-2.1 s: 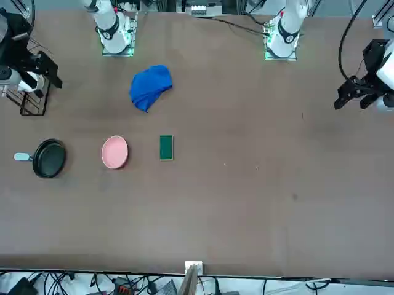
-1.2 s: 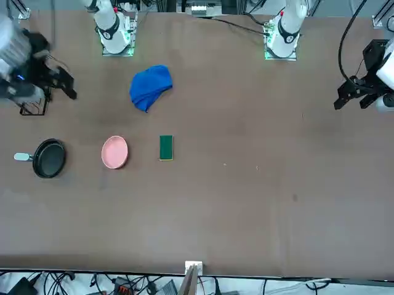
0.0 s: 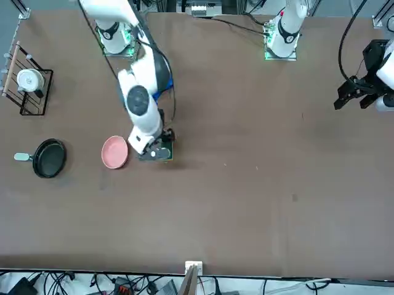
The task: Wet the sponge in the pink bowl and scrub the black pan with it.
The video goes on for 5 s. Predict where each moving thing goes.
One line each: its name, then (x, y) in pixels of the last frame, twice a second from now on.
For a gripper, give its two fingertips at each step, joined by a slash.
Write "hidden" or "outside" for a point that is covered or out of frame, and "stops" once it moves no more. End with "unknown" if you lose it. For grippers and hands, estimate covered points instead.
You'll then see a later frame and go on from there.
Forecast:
green and yellow sponge: (166, 148) (166, 148) (166, 148) (166, 148) (166, 148) (166, 148) (167, 148) (167, 149) (145, 149) (131, 149) (122, 148)
left gripper: (172, 144)/(151, 144) (176, 146)/(156, 146) (176, 146)/(157, 146) (176, 146)/(156, 146) (176, 146)/(157, 146) (176, 147)/(159, 147) (175, 147)/(161, 147) (173, 148)/(161, 148) (151, 148)/(139, 148) (137, 147)/(125, 148) (127, 146)/(116, 147)

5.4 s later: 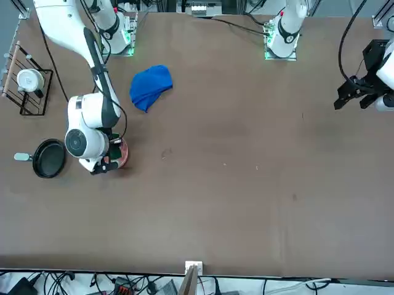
green and yellow sponge: (114, 147) (113, 149) (115, 152) (116, 153) (116, 153) (115, 152) (113, 150) (109, 149) (102, 149) (94, 148) (66, 148)
left gripper: (120, 146)/(109, 147) (119, 147)/(108, 149) (121, 151)/(110, 152) (121, 152)/(110, 153) (121, 152)/(110, 153) (121, 151)/(109, 152) (119, 149)/(108, 150) (115, 147)/(104, 149) (108, 147)/(96, 148) (101, 147)/(89, 148) (73, 146)/(62, 148)

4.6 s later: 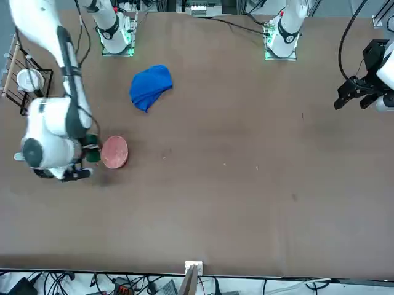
green and yellow sponge: (92, 148) (57, 147) (46, 151) (44, 154) (43, 155) (43, 155) (46, 157) (50, 160) (48, 157) (46, 153) (44, 151)
left gripper: (99, 147)/(87, 148) (65, 146)/(54, 147) (53, 150)/(43, 150) (51, 154)/(41, 153) (51, 154)/(40, 153) (50, 154)/(40, 154) (53, 157)/(42, 156) (56, 159)/(45, 159) (55, 156)/(44, 156) (53, 152)/(42, 151) (50, 150)/(40, 150)

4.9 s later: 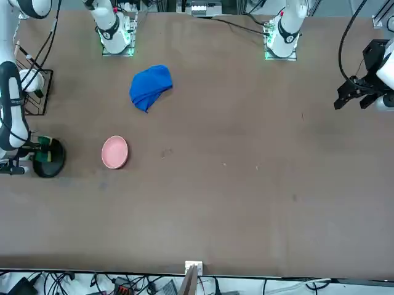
green and yellow sponge: (44, 149) (44, 155) (52, 160) (49, 157) (46, 154) (47, 155) (51, 160) (52, 154) (49, 149) (44, 152) (44, 158)
left gripper: (50, 148)/(40, 148) (50, 154)/(40, 154) (58, 159)/(47, 159) (56, 156)/(45, 156) (53, 153)/(42, 153) (53, 154)/(43, 154) (58, 159)/(47, 159) (58, 152)/(47, 152) (55, 147)/(45, 148) (51, 150)/(40, 151) (50, 156)/(40, 156)

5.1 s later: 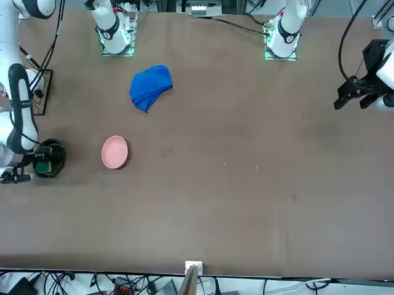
green and yellow sponge: (44, 160) (42, 157) (49, 157) (69, 156) (102, 153) (138, 151) (152, 150) (159, 150) (167, 151) stops
left gripper: (50, 158)/(40, 158) (49, 155)/(39, 155) (56, 153)/(44, 154) (76, 152)/(64, 153) (108, 151)/(96, 152) (144, 149)/(132, 149) (158, 148)/(147, 149) (165, 149)/(154, 149) (172, 149)/(161, 149) (177, 149)/(160, 149) (179, 149)/(159, 149)

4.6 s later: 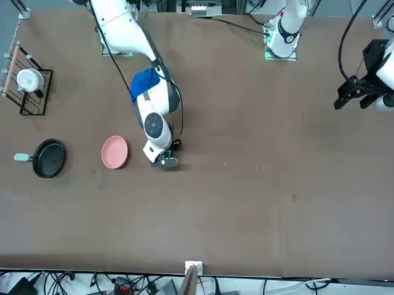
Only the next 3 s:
left gripper: (179, 149)/(159, 149) (179, 149)/(159, 149) (155, 146)/(132, 146) (123, 137)/(99, 137) (90, 129)/(66, 128) (71, 117)/(46, 116) (64, 101)/(38, 100)

